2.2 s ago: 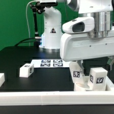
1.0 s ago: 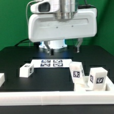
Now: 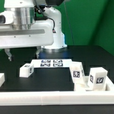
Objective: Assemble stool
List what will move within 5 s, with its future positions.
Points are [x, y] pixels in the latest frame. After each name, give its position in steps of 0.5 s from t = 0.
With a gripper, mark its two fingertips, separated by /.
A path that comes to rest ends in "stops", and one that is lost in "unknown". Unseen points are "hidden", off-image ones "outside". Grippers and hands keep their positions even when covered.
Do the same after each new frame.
white tagged stool leg: [27, 70] [27, 70] [27, 70] [27, 70] [27, 70] [27, 70] [27, 70] [27, 70] [27, 70] [28, 70] [37, 60]
gripper: [14, 60]/[33, 59] [12, 63]/[29, 63] [14, 65]/[30, 65] [18, 66]/[34, 65] [19, 68]/[35, 67] [19, 68]/[34, 68] [16, 68]/[31, 68] [16, 69]/[32, 70] [19, 72]/[34, 73] [22, 72]/[30, 73] [29, 66]/[37, 66]

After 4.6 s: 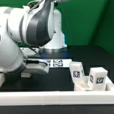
white tagged stool leg: [28, 70] [38, 59] [45, 56] [55, 51] [64, 52] [80, 52] [89, 54] [92, 58] [97, 62] [99, 65] [97, 66]
gripper: [22, 72]/[30, 73] [33, 61]/[42, 61] [38, 59]/[47, 60] [47, 54]/[56, 55] [59, 51]/[68, 51] [72, 47]/[82, 47] [85, 51]/[96, 50] [89, 55]/[99, 54] [91, 57]/[102, 56] [95, 61]/[106, 60] [94, 62]/[104, 61]

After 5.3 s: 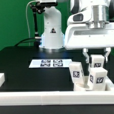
white tagged stool leg: [96, 67] [96, 69] [96, 70] [96, 70] [97, 70] [96, 70] [96, 70] stops
white tagged stool leg: [97, 79] [98, 79] [99, 79] [99, 79] [99, 79] [99, 79] [98, 79] [98, 79] [98, 79] [97, 79] [93, 79]
gripper: [92, 63]/[103, 62] [92, 65]/[103, 64] [92, 66]/[103, 66] [89, 66]/[105, 66] [87, 59]/[107, 59] [87, 60]/[107, 60] [86, 61]/[106, 61] [88, 61]/[108, 61] [94, 62]/[104, 62] [94, 62]/[105, 62] [93, 62]/[103, 63]

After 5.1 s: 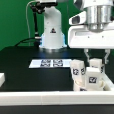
white tagged stool leg: [78, 71] [81, 70] [84, 69] [85, 69] stops
white tagged stool leg: [93, 79] [88, 78] [84, 77] [82, 77] stops
gripper: [93, 62]/[103, 63] [95, 62]/[103, 63] [98, 63]/[103, 64] [98, 63]/[101, 64] [98, 57]/[108, 59] [94, 58]/[110, 59] [90, 57]/[112, 57] [89, 58]/[111, 57] [92, 58]/[108, 57] [94, 59]/[104, 57] [97, 60]/[100, 58]

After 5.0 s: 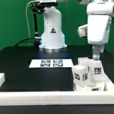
white tagged stool leg: [97, 71] [97, 71] [97, 71] [96, 72] [94, 72] [94, 72] [94, 72] [93, 72] [93, 73] [93, 74] [93, 75]
white tagged stool leg: [85, 69] [85, 69] [85, 69] [86, 69] [88, 69] [90, 69] [95, 69] [96, 69] [99, 71] [101, 71] [101, 72]
white tagged stool leg: [81, 77] [81, 77] [81, 77] [79, 77] [77, 76] [75, 74] [76, 72] [77, 71] [77, 72] stops
gripper: [97, 60]/[100, 58] [100, 63]/[95, 60] [99, 64]/[96, 62] [97, 64]/[96, 62] [92, 64]/[97, 63] [91, 64]/[99, 63] [89, 63]/[99, 64] [89, 63]/[100, 64] [88, 64]/[98, 66] [90, 65]/[98, 67] [91, 65]/[95, 68]

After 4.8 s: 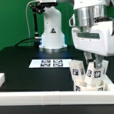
white tagged stool leg: [93, 74] [93, 75] [93, 76] [93, 76] stops
white tagged stool leg: [100, 71] [103, 72] stops
gripper: [91, 65]/[97, 67] [93, 66]/[94, 68] [95, 67]/[92, 69] [95, 66]/[89, 69] [96, 65]/[87, 70] [97, 61]/[88, 66] [91, 62]/[95, 66] [89, 62]/[101, 64] [84, 63]/[105, 63] [82, 65]/[105, 63] [81, 67]/[102, 65]

